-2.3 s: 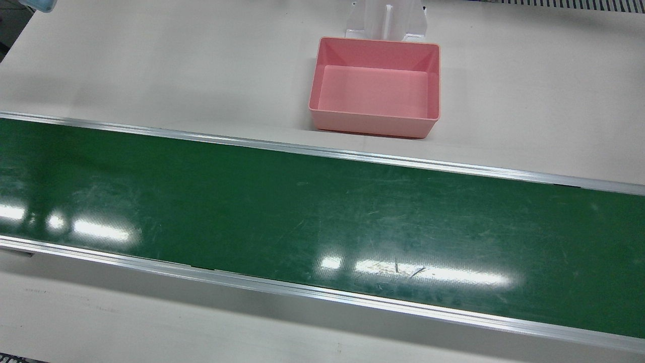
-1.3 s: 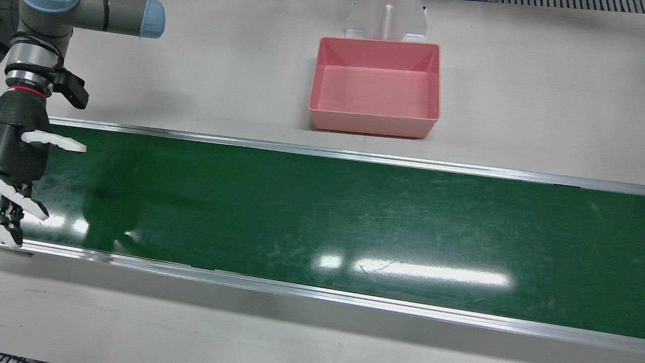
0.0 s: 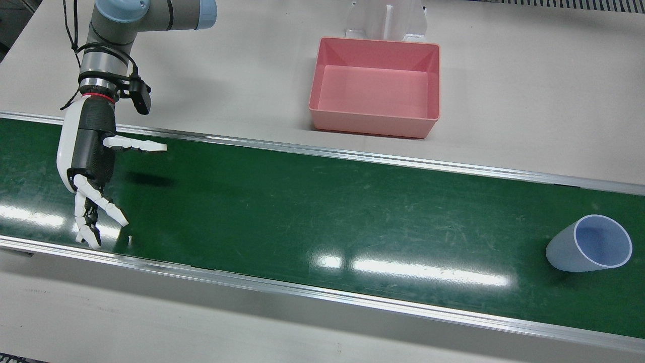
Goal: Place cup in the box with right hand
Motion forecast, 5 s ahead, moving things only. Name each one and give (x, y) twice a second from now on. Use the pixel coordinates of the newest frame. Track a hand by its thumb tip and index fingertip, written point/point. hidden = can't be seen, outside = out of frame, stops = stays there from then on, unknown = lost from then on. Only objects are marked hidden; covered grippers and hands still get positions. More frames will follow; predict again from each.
light blue plastic cup: (589, 244) (526, 235) (464, 226) (402, 217) (353, 211) (303, 204) (245, 197) (191, 187) (156, 172) (121, 156) (123, 129)
white and black five-fingered robot hand: (165, 147)/(126, 224) (169, 145)/(129, 227) (172, 143)/(131, 230) (175, 140)/(134, 234) (178, 142)/(138, 233) (181, 144)/(142, 233) (188, 150)/(151, 232) (189, 154)/(154, 227) (168, 151)/(138, 207) (148, 148)/(121, 187) (159, 130)/(139, 155)

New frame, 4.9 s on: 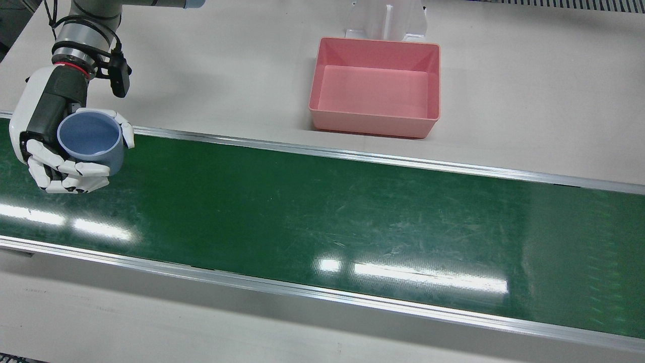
light blue plastic cup: (94, 144) (230, 74) (325, 34) (349, 47) (359, 65) (368, 88) (375, 100) (378, 96) (380, 96) (379, 103) (378, 109)
white and black five-fingered robot hand: (132, 145)/(108, 171) (257, 72)/(252, 94) (342, 29)/(351, 48) (360, 38)/(371, 59) (360, 46)/(382, 91) (365, 31)/(386, 95) (317, 30)/(332, 96) (187, 60)/(195, 107) (97, 81)/(100, 115) outside outside

